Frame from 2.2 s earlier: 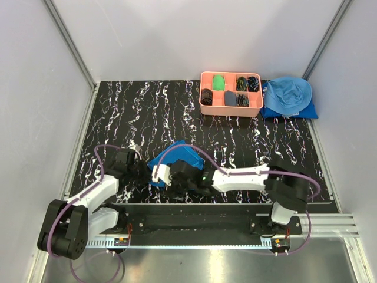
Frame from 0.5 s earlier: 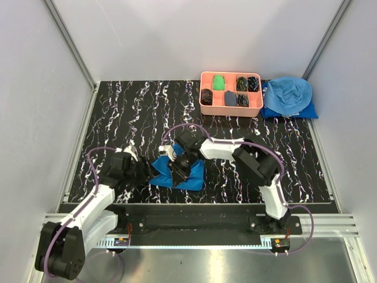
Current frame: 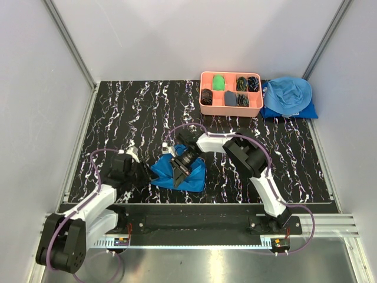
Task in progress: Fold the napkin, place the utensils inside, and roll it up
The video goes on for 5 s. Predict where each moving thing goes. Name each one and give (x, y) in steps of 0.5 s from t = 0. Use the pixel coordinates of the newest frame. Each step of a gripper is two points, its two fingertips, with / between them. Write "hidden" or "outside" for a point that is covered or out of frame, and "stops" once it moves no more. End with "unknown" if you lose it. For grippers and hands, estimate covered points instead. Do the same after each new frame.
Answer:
robot's left gripper: (156, 178)/(159, 177) (159, 178)/(160, 178) (161, 177)/(162, 176) (162, 177)/(162, 177) (160, 176)/(160, 176) (160, 177)/(160, 177) (160, 177)/(160, 176) (160, 177)/(160, 176) (160, 177)/(160, 177) (159, 175)/(161, 174) (154, 173)/(161, 169)
robot's right gripper: (176, 188)/(176, 187) (175, 180)/(179, 176) (172, 196)/(175, 180) (170, 189)/(175, 170) (165, 181)/(173, 167) (166, 182)/(172, 174) (168, 183)/(175, 170) (169, 191)/(174, 177) (170, 188)/(175, 174) (171, 185)/(173, 178) (171, 182)/(173, 178)

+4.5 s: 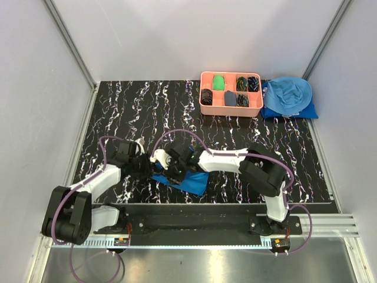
robot's right gripper: (171, 184)/(173, 178) (172, 181)/(173, 178) (174, 183)/(176, 182) (176, 183)/(177, 183) (174, 179)/(179, 177) (178, 178)/(185, 164) (178, 185)/(183, 169) (177, 180)/(179, 175) (176, 181)/(177, 179) (178, 185)/(180, 185) (177, 184)/(180, 184)

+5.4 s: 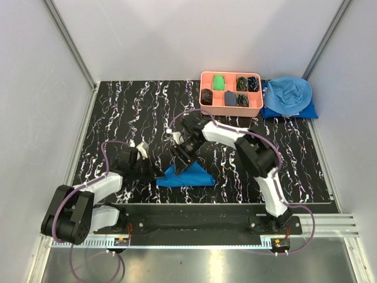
robot's left gripper: (165, 176)/(165, 176) (165, 175)/(165, 175) (165, 175)/(165, 175) (156, 168)/(168, 164) (153, 173)/(164, 170) (159, 172)/(165, 171) (164, 173)/(164, 173) (165, 170)/(165, 170) (166, 170)/(166, 170) (160, 168)/(170, 165) (153, 163)/(166, 160)
robot's right gripper: (177, 175)/(183, 171) (176, 190)/(181, 174) (180, 188)/(184, 174) (179, 182)/(181, 177) (179, 181)/(180, 180) (180, 184)/(182, 184) (178, 178)/(183, 177) (178, 180)/(185, 166) (182, 186)/(189, 170) (182, 179)/(186, 172) (181, 178)/(185, 174)

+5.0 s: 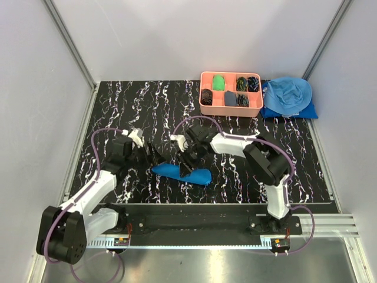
blue napkin: (182, 174) (183, 176) (185, 173) (186, 172) (188, 172) (188, 172) (187, 172) (188, 170) (188, 170) (197, 150) (200, 146)
robot's left gripper: (153, 163)/(166, 160) (157, 165)/(165, 163) (163, 167)/(165, 166) (166, 166)/(166, 166) (169, 164)/(169, 164) (170, 163)/(170, 163) (166, 161)/(172, 159) (157, 159)/(168, 156) (160, 160)/(170, 156) (159, 159)/(169, 155) (156, 158)/(168, 153)
robot's right gripper: (181, 177)/(185, 174) (183, 179)/(185, 179) (183, 175)/(185, 177) (181, 167)/(189, 167) (184, 170)/(193, 156) (184, 180)/(191, 164) (182, 177)/(187, 169) (183, 173)/(187, 170) (182, 171)/(188, 170) (193, 148)/(201, 150) (194, 139)/(210, 142)

